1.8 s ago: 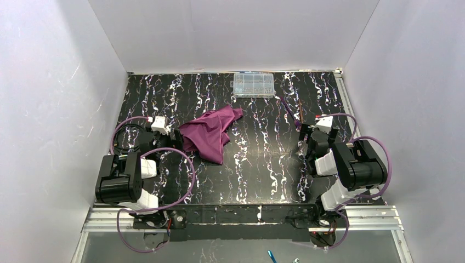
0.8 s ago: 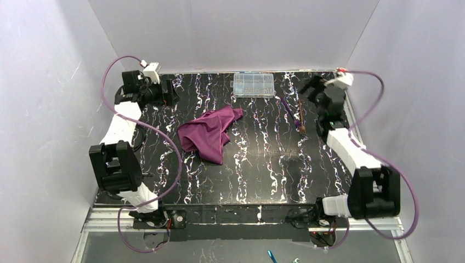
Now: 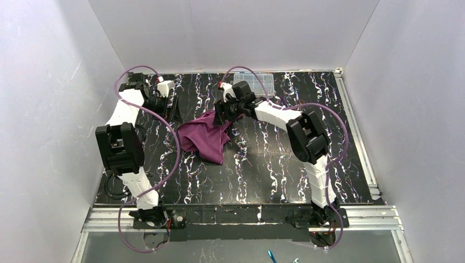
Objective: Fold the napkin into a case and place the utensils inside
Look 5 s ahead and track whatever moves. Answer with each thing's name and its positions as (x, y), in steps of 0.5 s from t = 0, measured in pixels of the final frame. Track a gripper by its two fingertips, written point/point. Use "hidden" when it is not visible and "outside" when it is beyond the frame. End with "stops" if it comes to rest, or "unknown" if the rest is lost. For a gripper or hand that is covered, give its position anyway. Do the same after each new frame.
purple cloth napkin: (209, 133) (209, 133) (209, 133) (211, 132) (221, 129) (237, 129) (240, 130) (242, 132) (244, 134) (246, 136) (248, 137)
left gripper: (181, 121)/(169, 121) (180, 124)/(170, 124) (180, 125)/(171, 125) (183, 126)/(174, 125) (194, 125)/(185, 122) (209, 128)/(199, 124) (211, 130)/(202, 125) (213, 131)/(205, 127) (215, 132)/(207, 128) (218, 133)/(210, 129) (220, 134)/(212, 131)
right gripper: (217, 123)/(227, 121) (216, 125)/(225, 122) (218, 123)/(224, 122) (224, 113)/(227, 113) (240, 103)/(243, 105) (264, 108)/(266, 110) (266, 108)/(268, 110) (267, 108)/(269, 110) (268, 108)/(271, 110) stops

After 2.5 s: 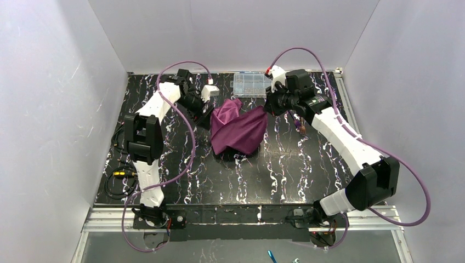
purple cloth napkin: (238, 129) (240, 130) (242, 132) (244, 134) (246, 136) (248, 138) (250, 139) (252, 141) (254, 143) (256, 145) (258, 146)
left gripper: (209, 129)/(200, 124) (211, 130)/(202, 126) (213, 131)/(205, 127) (216, 132)/(207, 128) (218, 133)/(210, 129) (220, 134)/(212, 131) (222, 135)/(214, 132) (224, 136)/(217, 133) (226, 137)/(219, 134) (228, 138)/(222, 136) (230, 139)/(224, 137)
right gripper: (264, 108)/(267, 110) (266, 108)/(268, 110) (267, 108)/(269, 110) (268, 108)/(271, 110) (270, 107)/(272, 110) (271, 107)/(273, 109) (272, 107)/(275, 109) (274, 107)/(276, 109) (275, 107)/(277, 109) stops

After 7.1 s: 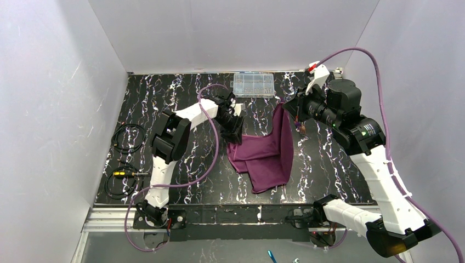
purple cloth napkin: (267, 154) (262, 151) (258, 149) (254, 146) (249, 143) (245, 141) (240, 138) (236, 135) (235, 149) (236, 160) (237, 160)
left gripper: (239, 143)/(235, 142) (231, 139)/(226, 139) (222, 135)/(218, 135) (213, 131)/(209, 132) (205, 127)/(201, 129) (196, 123)/(193, 125) (188, 119)/(184, 122) (179, 115)/(176, 118) (189, 122)/(185, 123) (198, 133)/(190, 136) (189, 162)/(174, 165)
right gripper: (283, 105)/(286, 108) (288, 103)/(290, 105) (292, 101)/(294, 103) (296, 99)/(298, 101) (300, 96)/(303, 99) (305, 94)/(307, 97) (309, 92)/(311, 95) (313, 89)/(315, 93) (291, 97)/(293, 100) (265, 101)/(273, 103) (257, 122)/(270, 122)

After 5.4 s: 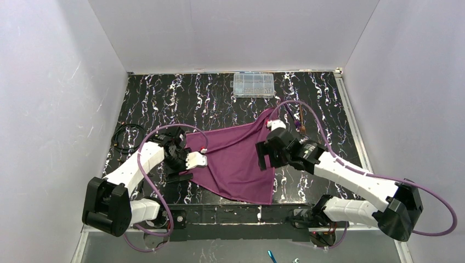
left gripper: (183, 177)/(167, 179) (189, 167)/(176, 170) (192, 153)/(182, 153) (195, 140)/(188, 136) (192, 135)/(184, 132) (190, 133)/(184, 131) (189, 121)/(184, 120) (192, 116)/(187, 114) (197, 126)/(190, 123) (198, 130)/(190, 125) (197, 132)/(188, 128)
right gripper: (262, 169)/(275, 166) (258, 181)/(271, 178) (252, 163)/(265, 160) (246, 145)/(258, 143) (241, 150)/(252, 148) (241, 154)/(251, 152) (243, 158)/(253, 156) (245, 161)/(254, 159) stops

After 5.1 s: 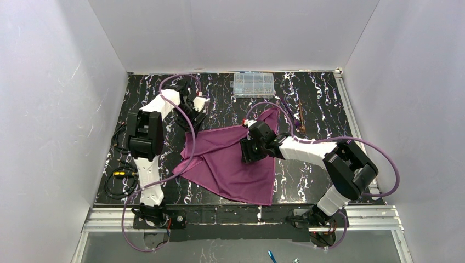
purple cloth napkin: (237, 160) (237, 160) (239, 160) (235, 155) (233, 151) (231, 148) (230, 148) (230, 148) (229, 147) stops
left gripper: (197, 133)/(187, 129) (194, 135)/(189, 132) (196, 135)/(192, 134) (195, 122)/(191, 120) (196, 107)/(193, 106) (199, 95)/(195, 94) (199, 105)/(192, 99) (197, 139)/(187, 131) (192, 150)/(183, 141) (192, 144)/(183, 136) (193, 127)/(183, 118)
right gripper: (245, 162)/(254, 160) (246, 163)/(254, 161) (247, 164)/(255, 162) (246, 164)/(254, 162) (245, 164)/(253, 162) (245, 162)/(253, 161) (246, 158)/(255, 155) (253, 137)/(263, 136) (254, 121)/(265, 121) (251, 116)/(261, 116) (248, 113)/(258, 112)

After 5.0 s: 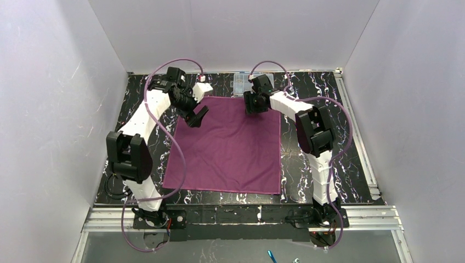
left gripper: (193, 126)/(183, 118) (194, 129)/(186, 121) (192, 130)/(184, 122) (187, 123)/(179, 115) (178, 159)/(168, 152) (175, 189)/(167, 182) (178, 185)/(174, 181) (179, 173)/(176, 170) (178, 158)/(175, 155) (175, 153)/(172, 150) (174, 151)/(171, 148)
right gripper: (248, 113)/(258, 113) (250, 105)/(261, 105) (250, 108)/(261, 108) (247, 112)/(259, 111) (255, 146)/(268, 144) (262, 176)/(275, 171) (261, 180)/(274, 174) (256, 178)/(272, 178) (248, 177)/(268, 185) (243, 184)/(262, 189) (240, 187)/(258, 190)

